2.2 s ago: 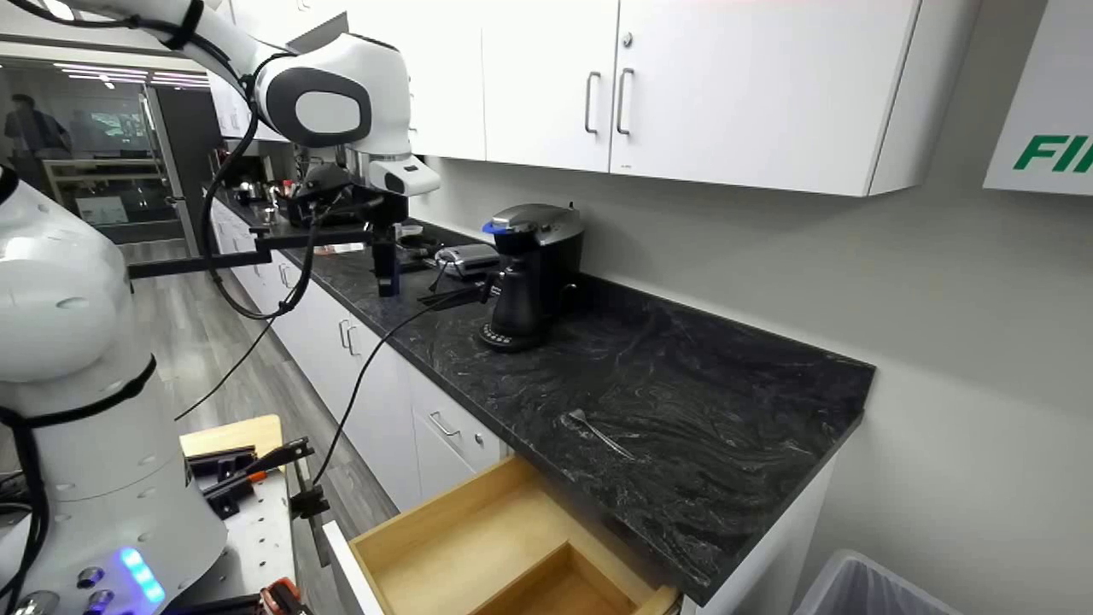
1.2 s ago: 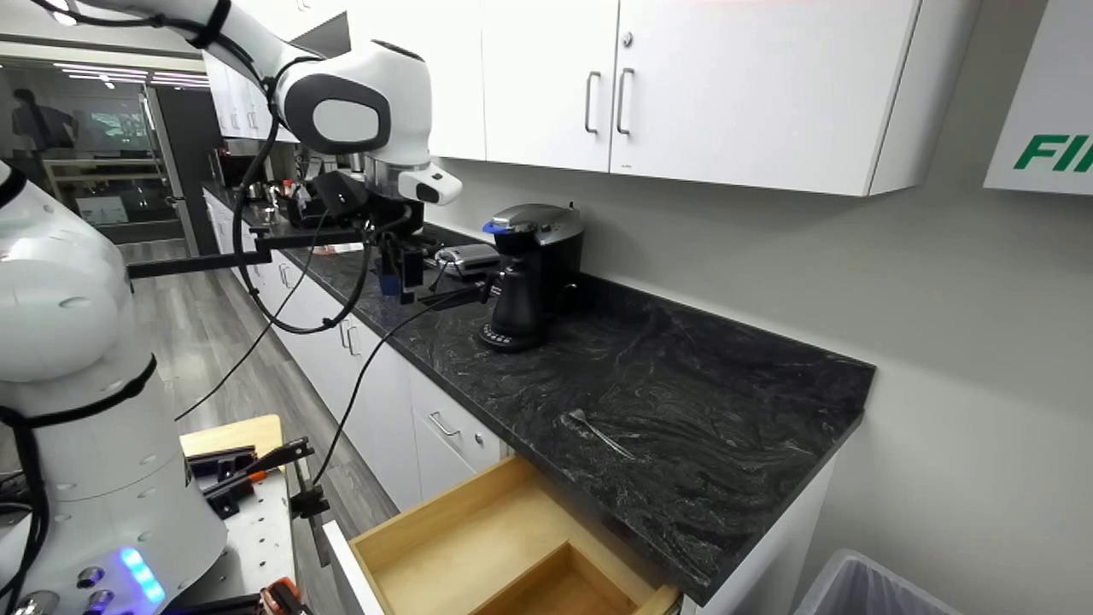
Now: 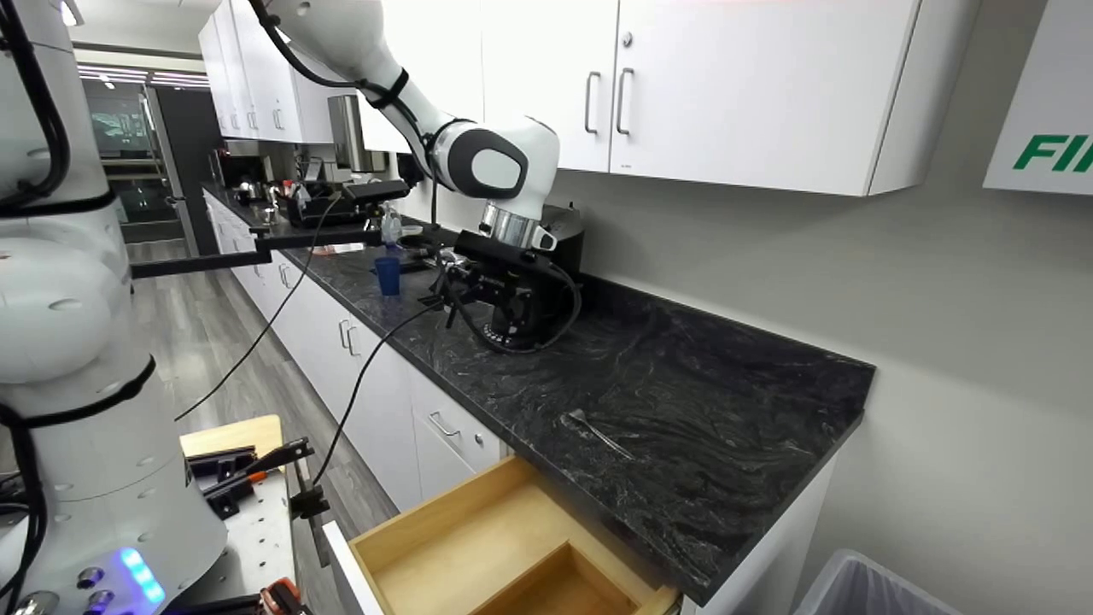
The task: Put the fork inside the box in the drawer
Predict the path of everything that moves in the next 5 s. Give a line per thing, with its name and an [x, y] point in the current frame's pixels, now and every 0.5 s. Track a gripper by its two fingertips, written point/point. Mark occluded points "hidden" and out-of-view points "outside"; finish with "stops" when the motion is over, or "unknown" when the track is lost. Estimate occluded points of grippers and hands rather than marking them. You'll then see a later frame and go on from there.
gripper: [502, 343]/[453, 328] [528, 339]/[479, 336] [531, 337]/[484, 336] [531, 337]/[483, 336] [534, 341]/[489, 342] [566, 362]/[524, 369] [587, 372]/[552, 387] [589, 386]/[558, 406] [594, 391]/[567, 413] [615, 403]/[587, 426] [624, 418]/[590, 436]

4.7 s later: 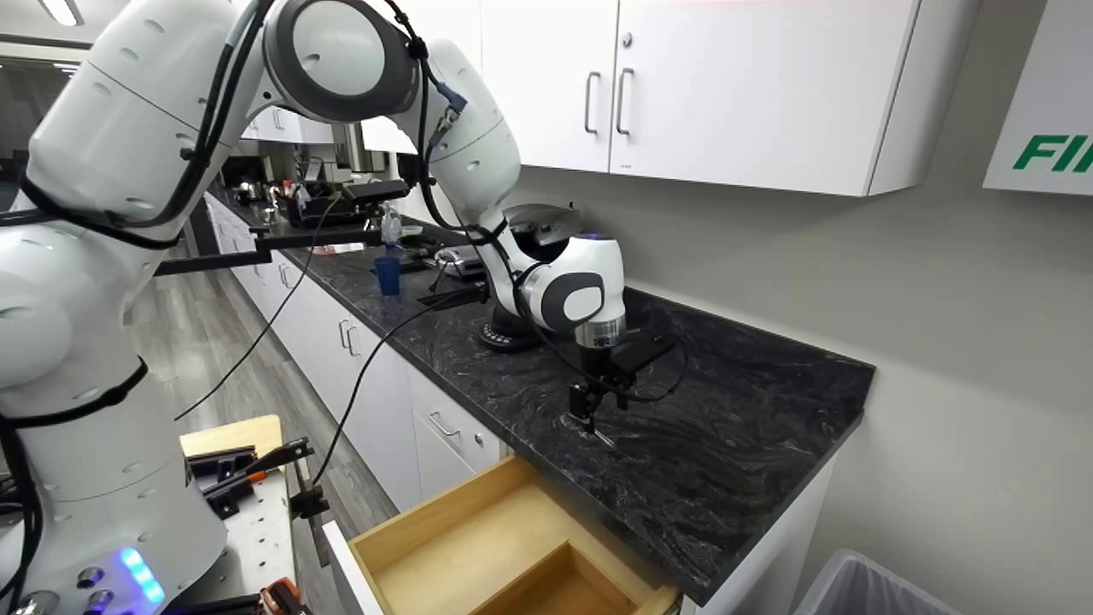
silver metal fork: [598, 432] [598, 432] [598, 432] [598, 432] [598, 432] [598, 433] [600, 434] [604, 431] [606, 420] [602, 406] [608, 396]
gripper: [622, 409]/[592, 431] [622, 420]/[588, 436] [621, 420]/[586, 434] [612, 428]/[578, 441] [609, 429]/[583, 439] [605, 432]/[595, 436] [603, 435]/[600, 436] [605, 429]/[602, 431] [608, 419]/[605, 420] [604, 404]/[600, 405] [610, 393]/[606, 394]

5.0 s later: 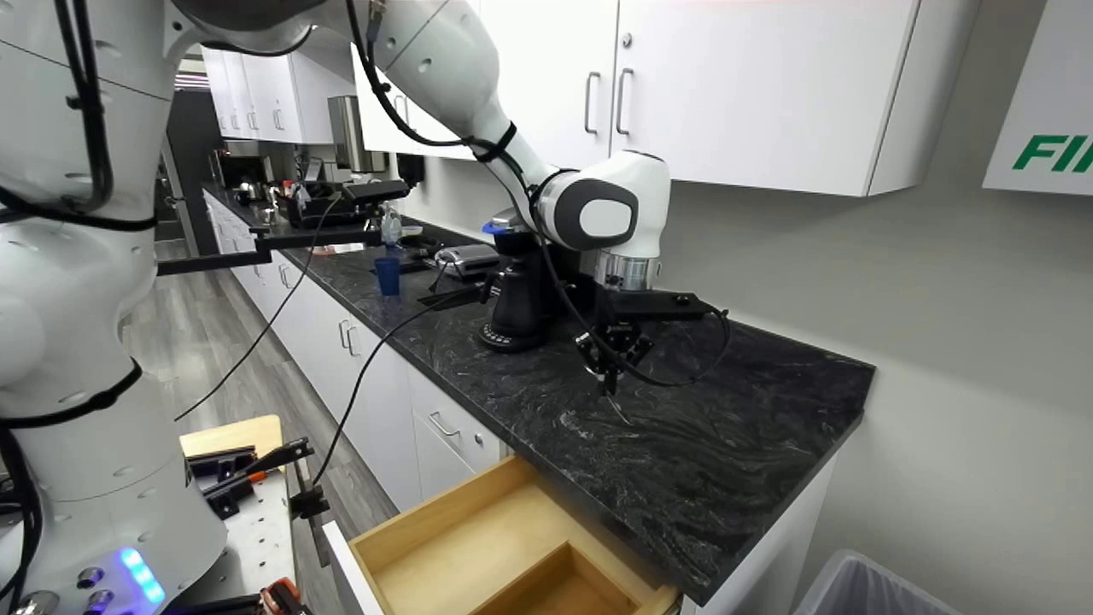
silver metal fork: [608, 396] [590, 398] [552, 393] [519, 392] [513, 402] [523, 423] [533, 445] [529, 483] [509, 541] [498, 577] [497, 583]
gripper: [610, 393]/[606, 394] [594, 394]/[590, 394] [559, 391]/[554, 390] [520, 387]/[516, 387] [523, 393]/[519, 393] [544, 411]/[539, 411] [556, 438]/[551, 437] [555, 464]/[550, 463] [528, 535]/[523, 532] [520, 557]/[514, 555] [516, 565]/[511, 563]

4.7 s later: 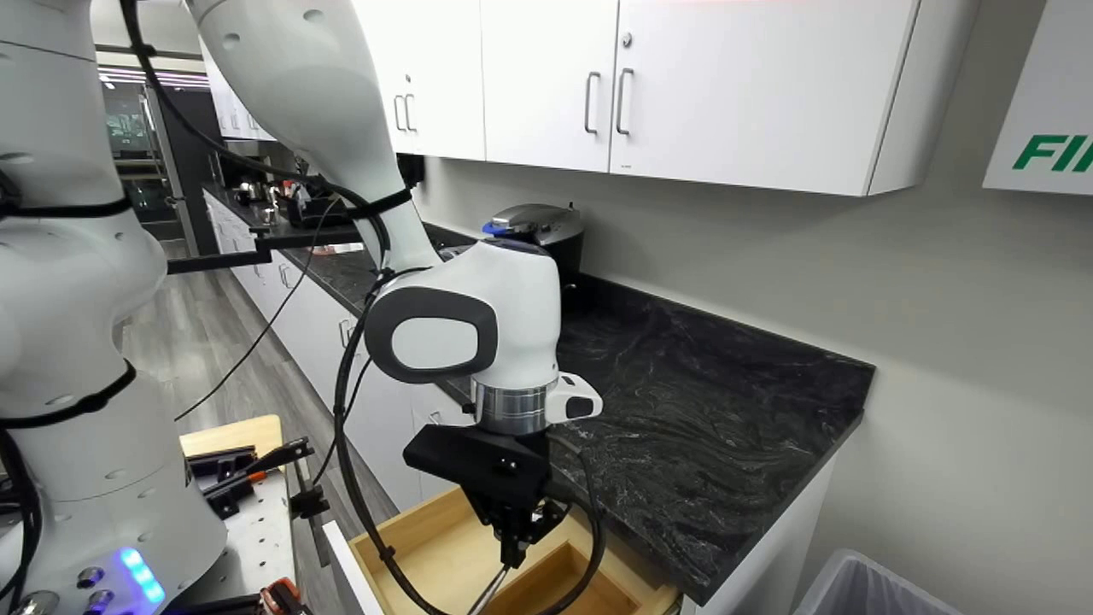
gripper: [518, 561]/[512, 559] [517, 565]/[511, 563] [522, 567]/[516, 565] [523, 568]/[518, 566] [523, 568]/[518, 566] [523, 568]/[518, 566] [523, 567]/[517, 565] [523, 567]/[517, 565] [533, 562]/[527, 560] [548, 585]/[543, 582] [532, 611]/[527, 608]

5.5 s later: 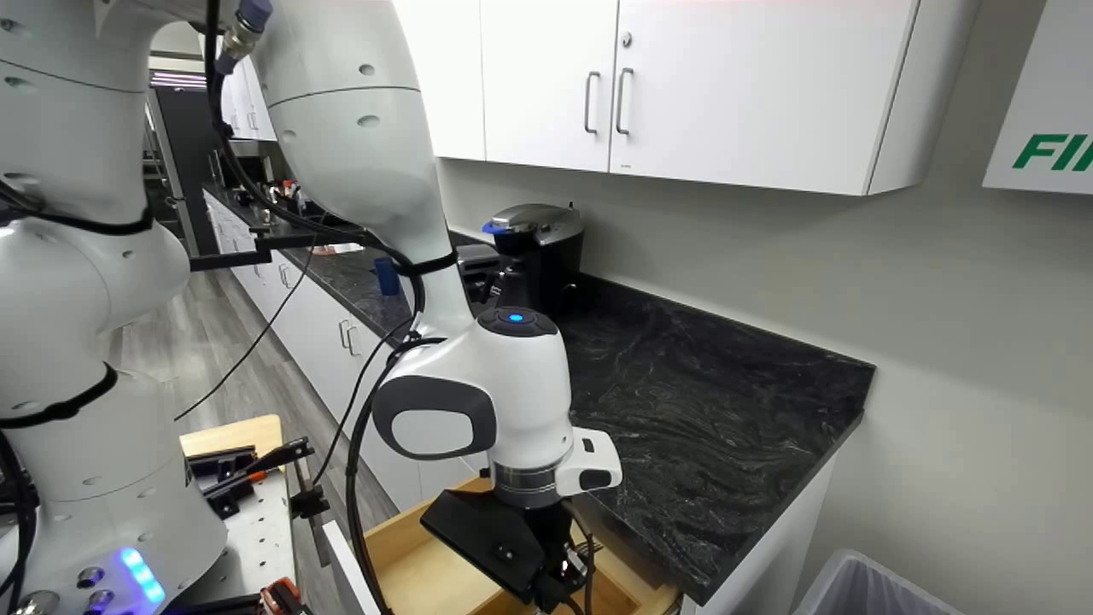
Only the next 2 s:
gripper: [551, 607]/[546, 603] [551, 606]/[546, 602] outside/[546, 608] outside/[533, 597] outside/[525, 587]

